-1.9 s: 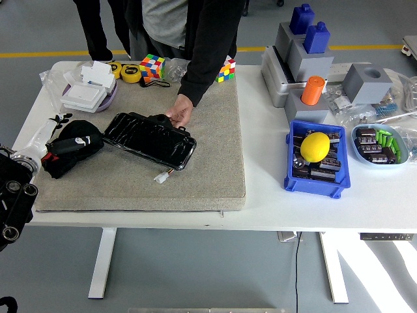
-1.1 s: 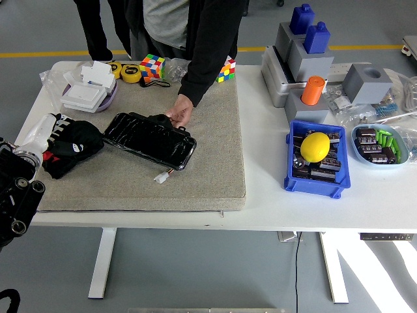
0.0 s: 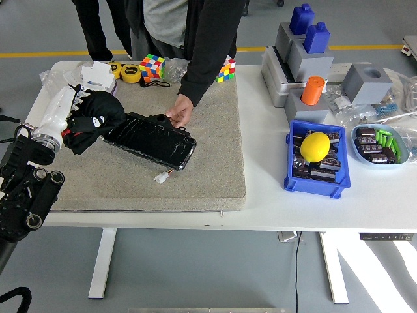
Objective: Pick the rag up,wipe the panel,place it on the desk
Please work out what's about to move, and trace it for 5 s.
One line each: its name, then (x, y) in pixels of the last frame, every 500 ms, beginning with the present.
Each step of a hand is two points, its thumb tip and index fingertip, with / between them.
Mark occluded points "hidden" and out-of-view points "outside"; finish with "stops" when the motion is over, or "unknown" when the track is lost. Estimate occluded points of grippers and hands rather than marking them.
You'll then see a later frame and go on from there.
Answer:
black rag with red mark: (93, 121) (99, 129) (125, 136) (155, 146) (162, 149) (151, 143) (119, 130) (96, 128) (111, 130) (139, 140) (167, 155)
left robot hand, white and black: (109, 119)/(92, 93) (116, 128)/(100, 102) (142, 134)/(128, 108) (172, 150)/(163, 120) (179, 152)/(170, 122) (168, 145)/(158, 116) (135, 128)/(121, 101) (111, 126)/(95, 100) (126, 128)/(113, 102) (155, 140)/(144, 112) (184, 162)/(178, 131)

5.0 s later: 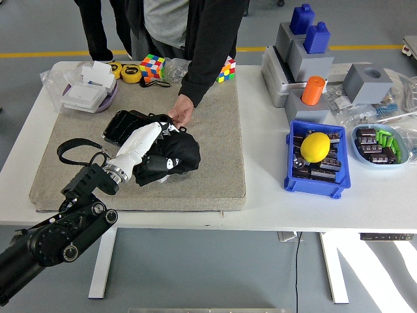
black rag with red mark: (167, 155) (166, 154) (148, 144) (119, 135) (95, 130) (105, 132) (138, 142) (171, 159) (154, 145) (121, 135) (87, 129)
left robot hand, white and black: (184, 162)/(178, 131) (184, 158)/(177, 128) (164, 147)/(154, 118) (134, 135)/(121, 108) (110, 128)/(93, 103) (120, 130)/(105, 104) (154, 143)/(143, 115) (189, 166)/(183, 135) (170, 149)/(162, 119) (137, 136)/(124, 109) (103, 127)/(86, 102)

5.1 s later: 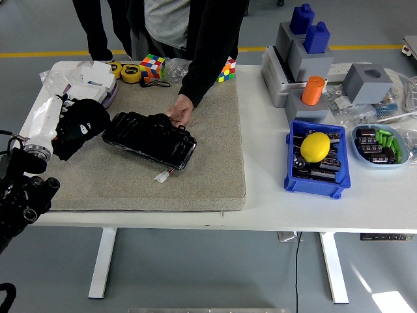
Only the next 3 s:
black rag with red mark: (80, 128) (65, 138) (72, 145) stops
left robot hand, white and black: (96, 126)/(78, 101) (79, 136)/(57, 112) (91, 134)/(66, 110) (81, 111)/(56, 92) (69, 106)/(47, 91) (64, 107)/(43, 94) (65, 109)/(43, 95)

